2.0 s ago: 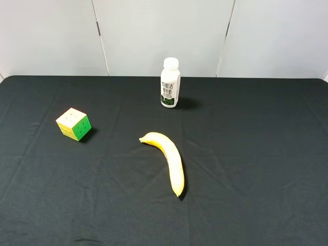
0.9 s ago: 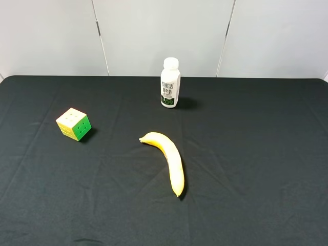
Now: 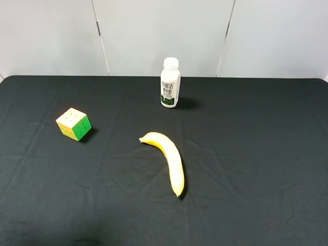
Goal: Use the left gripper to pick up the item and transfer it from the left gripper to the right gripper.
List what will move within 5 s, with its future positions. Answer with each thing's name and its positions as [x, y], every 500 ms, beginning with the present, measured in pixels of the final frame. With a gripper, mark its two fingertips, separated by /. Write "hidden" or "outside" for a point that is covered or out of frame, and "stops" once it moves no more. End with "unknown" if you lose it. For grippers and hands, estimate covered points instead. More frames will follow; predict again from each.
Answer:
multicolored puzzle cube: [74, 125] [74, 125] [74, 125] [74, 125] [74, 125] [74, 125] [74, 125] [74, 122] [71, 111] [67, 98] [110, 102]
left gripper: outside outside outside [54, 110]/[86, 123] [58, 118]/[89, 130] [62, 122]/[89, 134] [65, 123]/[86, 135] [65, 121]/[84, 131] [61, 110]/[83, 121] [57, 98]/[82, 109] [100, 102]/[124, 111]

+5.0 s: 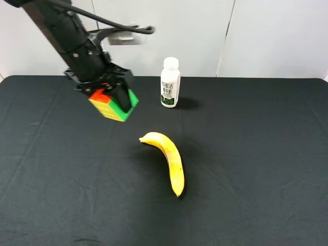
multicolored puzzle cube: [113, 102] [150, 96] [164, 87] [169, 88] [169, 92] [169, 94] [171, 92] [172, 92] [172, 92] [172, 90] [173, 87]
left gripper: [104, 102]/[127, 112] [143, 98]/[166, 105] [157, 90]/[181, 93] [162, 91]/[187, 93] [161, 95]/[187, 98] [162, 97]/[187, 100] [164, 95]/[189, 98] [165, 95]/[190, 97] [165, 95]/[190, 97] [165, 94]/[190, 96] [165, 91]/[191, 92]
right gripper: outside outside outside outside outside [290, 117]/[325, 71] [224, 120]/[255, 71] [184, 116]/[212, 69] [170, 110]/[199, 66] [162, 108]/[191, 65] [155, 108]/[185, 65]

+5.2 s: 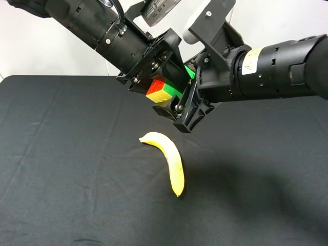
left gripper: [166, 90]/[191, 91] [166, 86]/[191, 86] [162, 93]/[195, 88] [157, 102]/[199, 90] [113, 79]/[158, 71] [67, 54]/[115, 51] [29, 34]/[78, 34] outside outside outside outside
right gripper: [153, 108]/[182, 65] [156, 102]/[180, 69] [157, 102]/[180, 70] [157, 103]/[180, 71] [157, 103]/[180, 71] [157, 103]/[180, 71] [157, 103]/[180, 71] [157, 103]/[180, 71] [157, 104]/[181, 72] [158, 107]/[182, 75] [158, 107]/[182, 75]

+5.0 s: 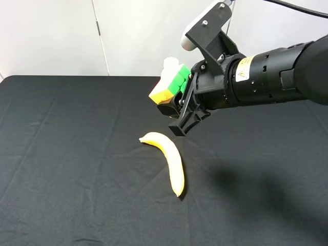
multicolored puzzle cube: [175, 87] [175, 87] [176, 92] [209, 104] [261, 119] [259, 134] [257, 137] [256, 140] stops
right gripper: [158, 107]/[182, 75] [158, 107]/[182, 75] [159, 111]/[184, 81] [192, 119]/[213, 94] [245, 127]/[261, 109] [245, 142]/[260, 126] [245, 140]/[263, 122] [245, 138]/[266, 118] [266, 134]/[287, 112] [307, 128]/[326, 105] outside

